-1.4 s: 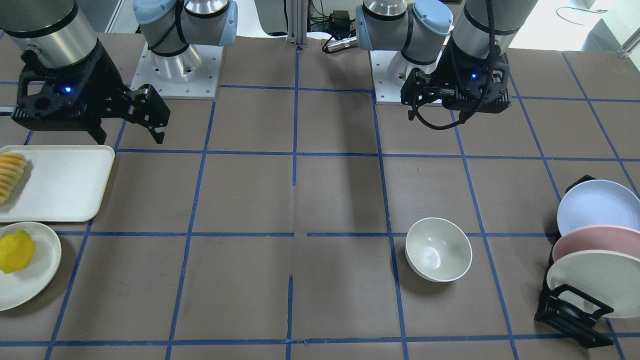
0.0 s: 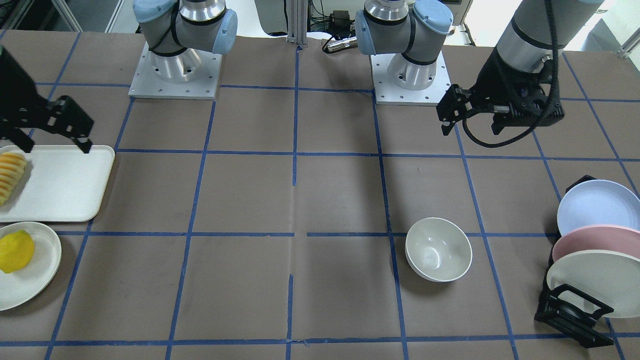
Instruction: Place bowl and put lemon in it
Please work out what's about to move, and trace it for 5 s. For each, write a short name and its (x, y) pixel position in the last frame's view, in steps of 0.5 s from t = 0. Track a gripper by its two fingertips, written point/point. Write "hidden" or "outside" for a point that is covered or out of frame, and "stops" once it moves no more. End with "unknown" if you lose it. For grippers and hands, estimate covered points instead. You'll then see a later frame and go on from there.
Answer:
white bowl: (438, 250) (438, 250) (438, 250) (438, 250) (438, 250) (437, 257) (421, 262) (366, 256) (301, 233) (290, 226) (291, 225)
yellow lemon: (15, 251) (15, 251) (15, 251) (14, 252) (13, 253) hidden hidden (9, 158) (56, 159) (120, 165) (185, 182)
robot's left gripper: (500, 142)/(455, 143) (508, 197)/(463, 199) (506, 237)/(465, 240) (491, 254)/(454, 255) (479, 260)/(446, 259) (466, 263)/(456, 263) (459, 267)/(459, 267) (391, 255)/(391, 255) (323, 232)/(323, 232) (318, 225)/(318, 225) (325, 225)/(318, 225)
robot's right gripper: (56, 150)/(3, 151) (16, 186)/outside (30, 227)/outside (35, 240)/outside (30, 246)/(4, 250) (13, 236)/outside (1, 183)/outside (21, 148)/outside (75, 152)/(45, 155) (148, 159)/(120, 160) (202, 175)/(175, 175)

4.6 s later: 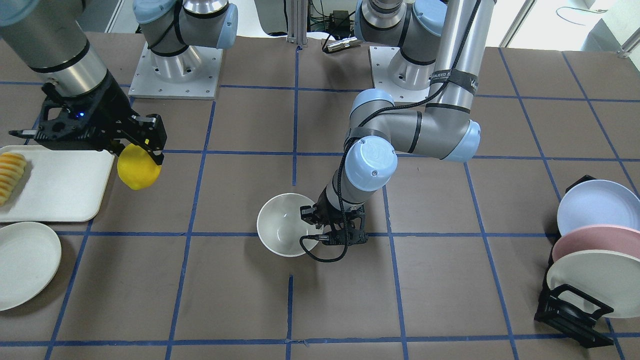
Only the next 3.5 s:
yellow lemon: (139, 167) (202, 187) (235, 203) (265, 218) (290, 231) stops
robot's left gripper: (318, 225)/(318, 225) (337, 225)/(318, 226) (399, 220)/(357, 223) (451, 196)/(405, 197) (460, 151)/(413, 150) (465, 142)/(418, 142) (467, 140)/(420, 140) (477, 140)/(429, 141)
robot's right gripper: (162, 162)/(134, 162) (217, 180)/(190, 180) (271, 200)/(246, 201) (300, 217)/(277, 218) (305, 220)/(275, 222) (286, 199)/(245, 199) (213, 151)/(165, 146) (184, 122)/(133, 119)

